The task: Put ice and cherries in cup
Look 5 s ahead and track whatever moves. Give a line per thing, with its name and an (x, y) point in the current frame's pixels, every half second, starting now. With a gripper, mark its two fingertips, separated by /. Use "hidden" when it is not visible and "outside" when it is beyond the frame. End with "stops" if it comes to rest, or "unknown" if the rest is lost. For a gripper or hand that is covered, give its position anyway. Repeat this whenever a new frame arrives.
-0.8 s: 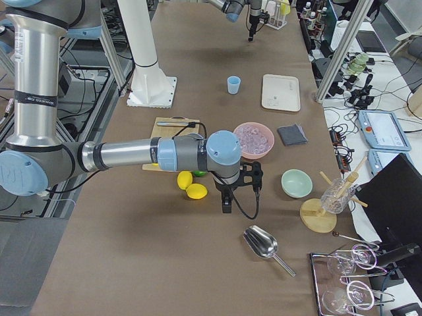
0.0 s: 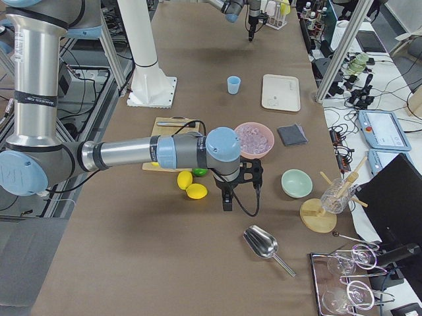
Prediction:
robot's left gripper: (252, 37)/(250, 41) (252, 37)/(252, 39) (259, 33)/(258, 35) (252, 50)/(252, 52) (240, 70)/(242, 72) (237, 72)/(239, 75) (234, 69)/(238, 74) (242, 57)/(245, 62) (261, 19)/(263, 24) outside outside

